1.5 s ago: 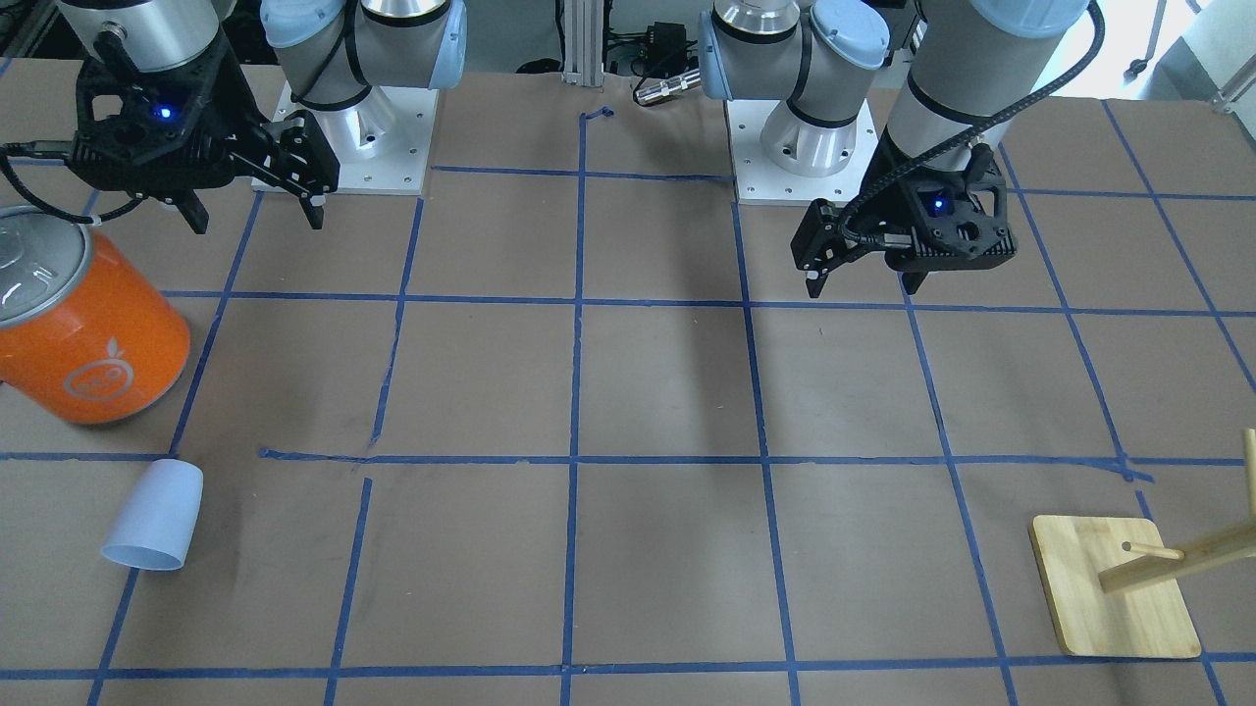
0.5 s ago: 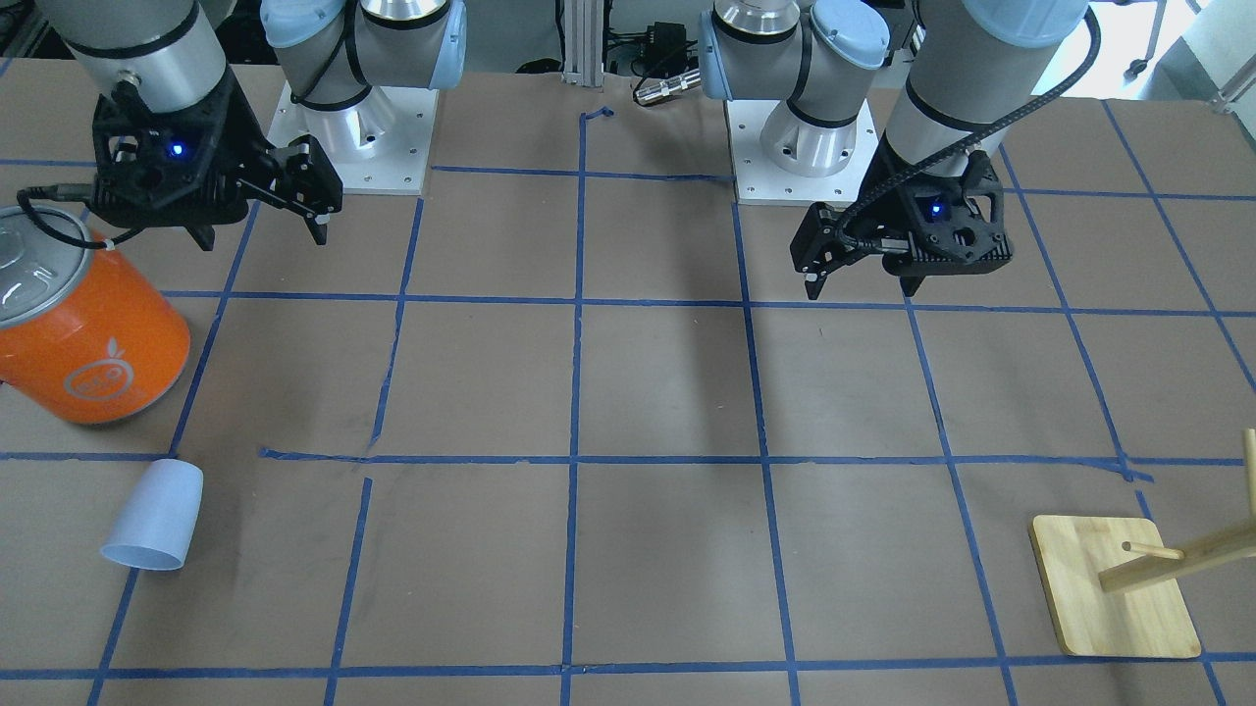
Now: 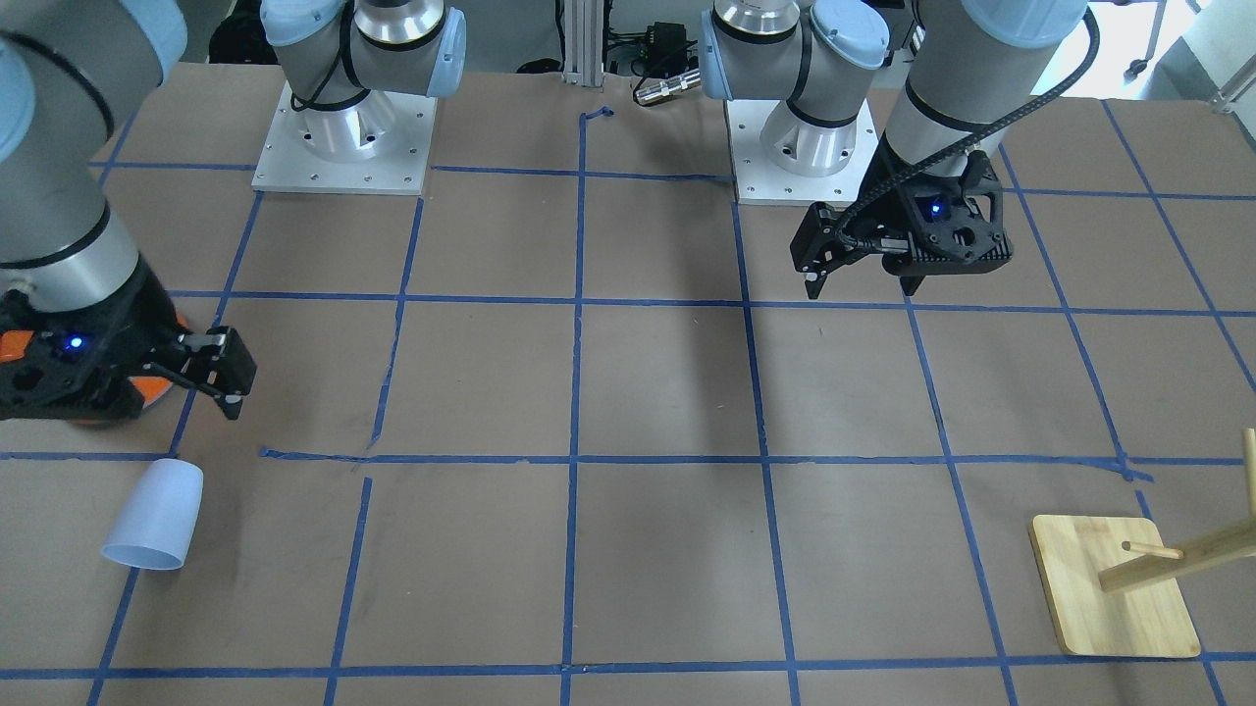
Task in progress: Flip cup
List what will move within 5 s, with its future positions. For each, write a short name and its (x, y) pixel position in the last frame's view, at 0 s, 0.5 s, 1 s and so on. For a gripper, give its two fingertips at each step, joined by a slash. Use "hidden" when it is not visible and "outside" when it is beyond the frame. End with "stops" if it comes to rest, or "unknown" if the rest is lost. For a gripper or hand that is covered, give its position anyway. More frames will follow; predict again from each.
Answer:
light blue cup: (155, 516) (155, 516) (155, 516) (161, 513) (183, 501) (205, 490) (277, 481) (465, 475) (516, 468) (560, 460) (603, 453)
robot's left gripper: (900, 291)/(813, 295) (899, 291)/(812, 295) (898, 292)/(811, 296) (896, 293)/(810, 297) (896, 293)/(810, 296) (896, 292)/(809, 296) (896, 291)/(809, 295) (901, 293)/(814, 297) (908, 300)/(822, 305) (933, 306)/(848, 314) (941, 305)/(857, 315)
robot's right gripper: (240, 404)/(144, 403) (167, 497)/(87, 489) (188, 541)/(105, 532) (188, 543)/(107, 536) (186, 546)/(108, 541) (168, 533)/(93, 529) (369, 485)/(294, 503) (557, 438)/(503, 480) (642, 413)/(619, 467) (654, 419)/(647, 474) (639, 423)/(637, 477)

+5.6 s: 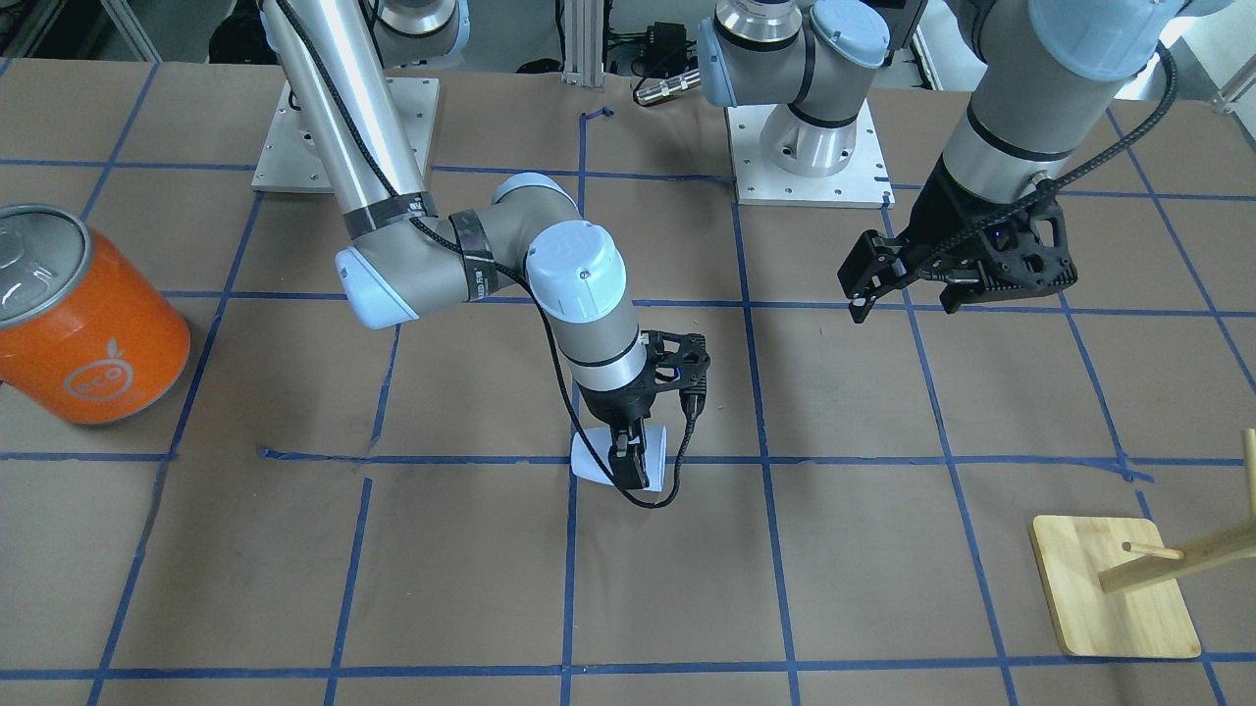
light blue cup: (620, 457) (620, 457) (620, 457) (620, 457) (620, 457) (620, 457) (621, 457) (643, 463) (666, 470) (704, 481) (770, 503)
robot's left gripper: (940, 307)/(857, 317) (936, 312)/(853, 321) (872, 360)/(795, 362) (781, 437)/(709, 434) (702, 461)/(636, 456) (677, 461)/(613, 456) (656, 452)/(601, 447) (641, 451)/(612, 451) (644, 469)/(639, 469) (681, 483)/(676, 484) (748, 508)/(743, 508)
robot's right gripper: (644, 414)/(642, 478) (631, 374)/(624, 441) (526, 314)/(493, 387) (405, 267)/(330, 334) (377, 259)/(275, 308) (349, 221)/(234, 243) (352, 219)/(240, 224) (335, 219)/(226, 220) (324, 215)/(217, 214) stops

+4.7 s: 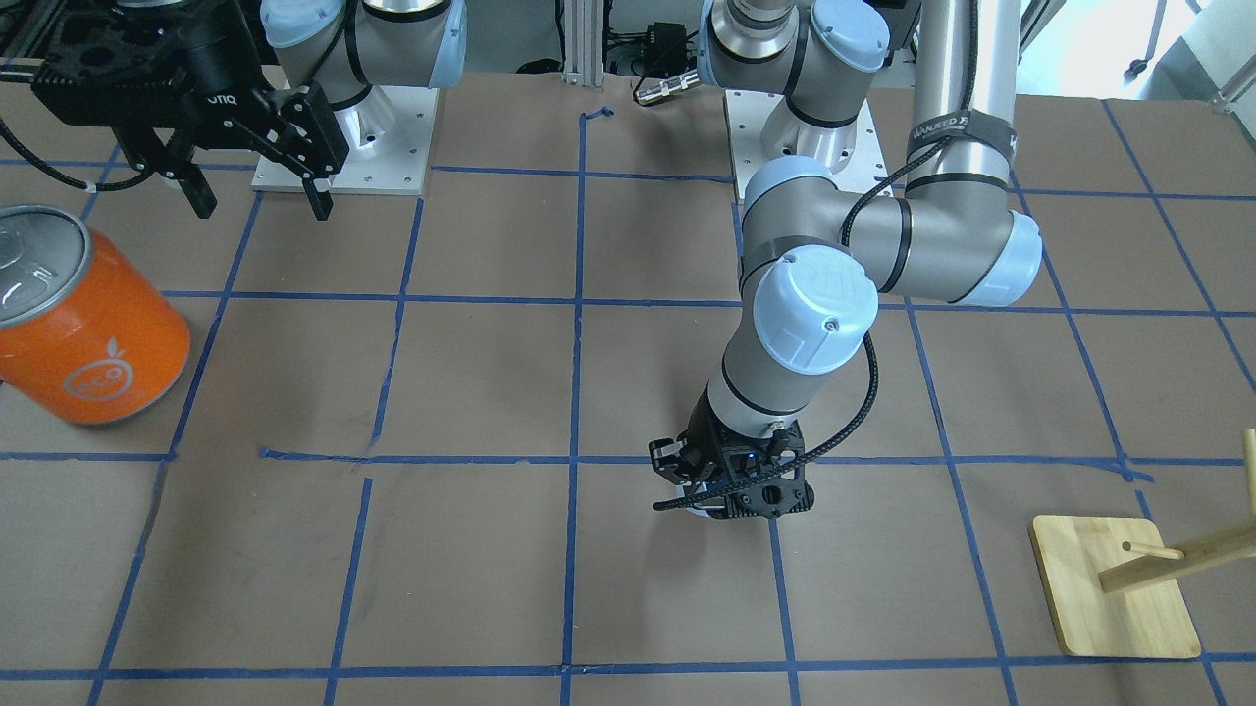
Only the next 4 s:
light blue cup: (722, 486) (816, 519) (869, 527) (885, 531) (895, 534) (897, 533) stops
robot's left gripper: (718, 497)/(713, 498) (783, 520)/(778, 521) (846, 532)/(840, 532) (871, 537)/(866, 538) (890, 545)/(885, 547) (885, 545)/(879, 547) (922, 507)/(858, 523) (953, 433)/(869, 453) (956, 338)/(867, 355)

